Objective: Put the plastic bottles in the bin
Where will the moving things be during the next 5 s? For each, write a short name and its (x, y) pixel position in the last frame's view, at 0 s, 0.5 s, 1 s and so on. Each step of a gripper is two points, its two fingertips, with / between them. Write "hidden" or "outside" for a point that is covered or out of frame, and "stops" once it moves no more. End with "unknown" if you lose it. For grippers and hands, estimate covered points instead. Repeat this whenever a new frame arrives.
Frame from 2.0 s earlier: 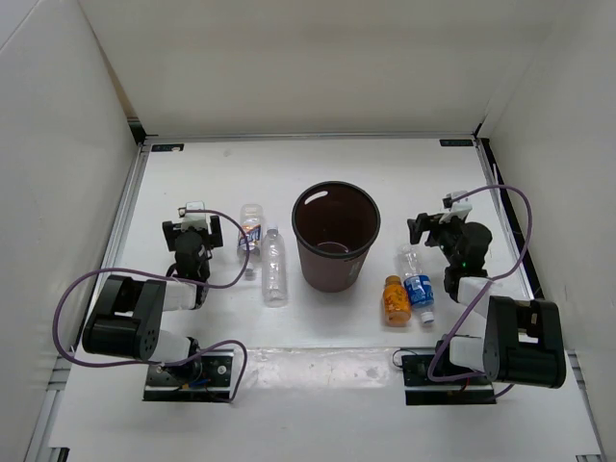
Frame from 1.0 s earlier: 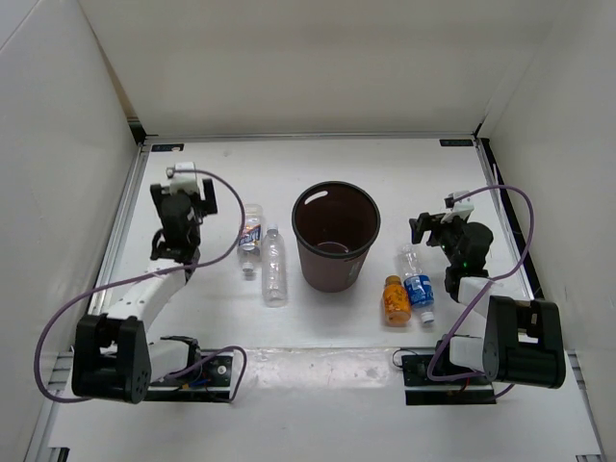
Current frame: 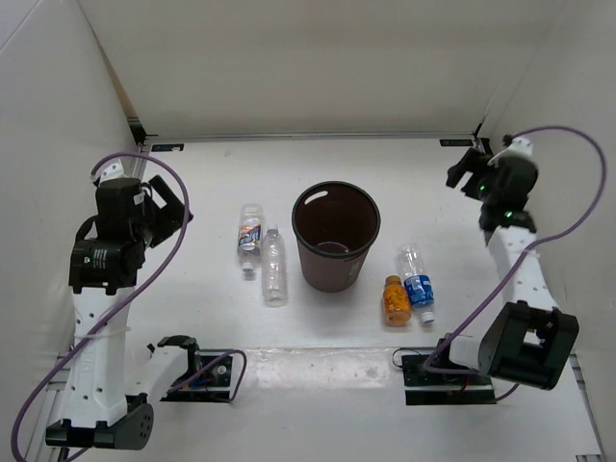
blue-label water bottle: (416, 282) (416, 282) (416, 282) (416, 282) (415, 282) (413, 281) (412, 275) (423, 232) (426, 146) (372, 151) (333, 179)
orange juice bottle: (396, 301) (396, 301) (396, 301) (396, 301) (395, 301) (389, 301) (376, 300) (362, 298) stops
robot's left gripper: (154, 230)/(186, 209) (179, 254)/(210, 236) (189, 256)/(222, 249) (185, 266)/(219, 258) (184, 266)/(218, 259) (184, 267)/(218, 260) (184, 267)/(218, 260) (184, 267)/(218, 260) (194, 267)/(228, 264) (202, 269)/(236, 269) (201, 269)/(235, 268)
robot's right gripper: (452, 170)/(480, 180) (443, 223)/(465, 244) (432, 248)/(461, 267) (395, 253)/(424, 263) (395, 258)/(424, 268) (398, 267)/(427, 277) (402, 267)/(423, 274) (411, 230)/(432, 237) (428, 128)/(451, 140) (365, 135)/(388, 142) (324, 163)/(347, 167)

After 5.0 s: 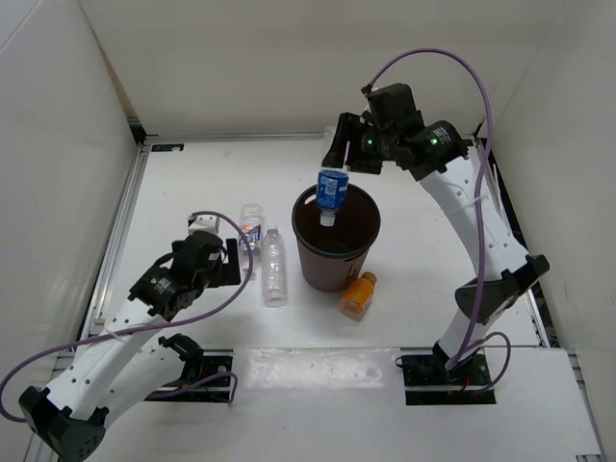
blue-label water bottle: (333, 176) (334, 233) (335, 233) (331, 234) (331, 231) (330, 231) (328, 231) (331, 231) (328, 232) (331, 232) (336, 232)
orange juice bottle: (358, 296) (358, 296) (357, 296) (357, 295) (352, 301) (350, 302) (356, 298) (403, 256) (408, 170) (336, 206) (318, 240)
robot's right gripper: (324, 163)/(347, 167) (356, 137)/(387, 137) (436, 206)/(450, 234) (379, 272)/(389, 302) (349, 279)/(365, 306) (347, 289)/(359, 308) (348, 286)/(361, 304) (411, 238)/(424, 258) (406, 147)/(426, 160) (328, 176)/(361, 176) (435, 166)/(459, 190)

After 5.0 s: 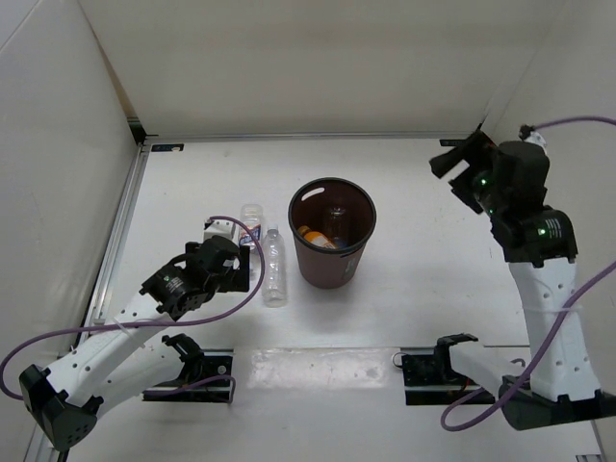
clear unlabelled bottle: (274, 267) (274, 267) (274, 267) (274, 267) (274, 267) (274, 267) (274, 267) (274, 267) (276, 266) (278, 252) (279, 221)
robot's left gripper: (210, 272)/(244, 275) (214, 272)/(248, 276) (222, 273)/(255, 278) (244, 267)/(276, 272) (255, 266)/(286, 267) (261, 263)/(291, 263) (262, 254)/(293, 254) (257, 262)/(288, 261) (263, 266)/(293, 264) (267, 265)/(287, 263) (269, 238)/(288, 237)
robot's right gripper: (432, 160)/(457, 183) (438, 250)/(454, 280) (436, 258)/(458, 284) (433, 259)/(463, 277) (417, 258)/(450, 265) (405, 257)/(438, 256) (396, 260)/(429, 251) (396, 260)/(428, 251) (400, 262)/(433, 254) stops

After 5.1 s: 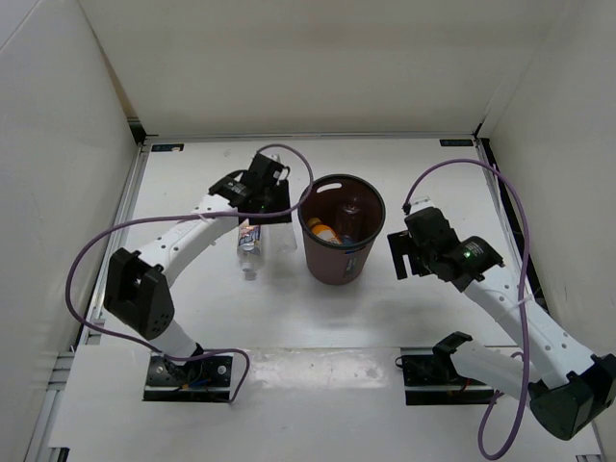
clear unlabelled bottle: (279, 214) (240, 150) (322, 165) (337, 188) (347, 205) stops
clear bottle with orange-blue label: (249, 240) (249, 240) (249, 240) (249, 240) (249, 240) (249, 240) (249, 240) (249, 240) (248, 239) (244, 219) (258, 179)
robot's left gripper: (268, 221)/(288, 219) (230, 161)/(251, 155) (307, 156)/(330, 161) (318, 174)/(354, 187) (247, 129)/(286, 129) (207, 192)/(238, 178) (230, 221)/(260, 213) (235, 233)/(265, 229) (232, 241)/(261, 236) (236, 240)/(258, 236) (226, 148)/(250, 141)

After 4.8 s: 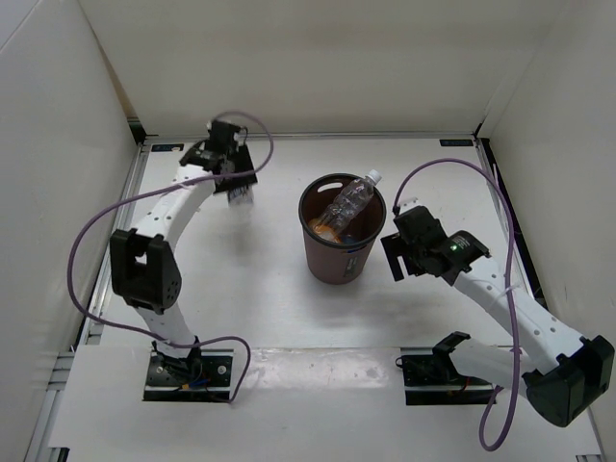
clear unlabelled bottle: (347, 205) (348, 205) (348, 206) (349, 215) stops
clear bottle with orange-blue label: (238, 180) (305, 177) (327, 195) (325, 214) (325, 212) (324, 206) (316, 208) stops
robot's left gripper: (229, 189)/(252, 183) (288, 127)/(317, 131) (325, 171)/(351, 182) (321, 209)/(353, 220) (321, 200)/(353, 213) (313, 150)/(349, 165) (191, 148)/(227, 137) (187, 233)/(215, 214) (190, 257)/(223, 247) (193, 262)/(227, 265) (192, 258)/(227, 261)
robot's right gripper: (400, 268)/(432, 257) (397, 269)/(428, 257) (396, 270)/(427, 257) (396, 270)/(427, 257) (396, 270)/(427, 257) (396, 269)/(427, 257) (415, 260)/(449, 254) (433, 257)/(469, 261) (428, 261)/(463, 264) (432, 258)/(468, 262) (394, 274)/(427, 265)

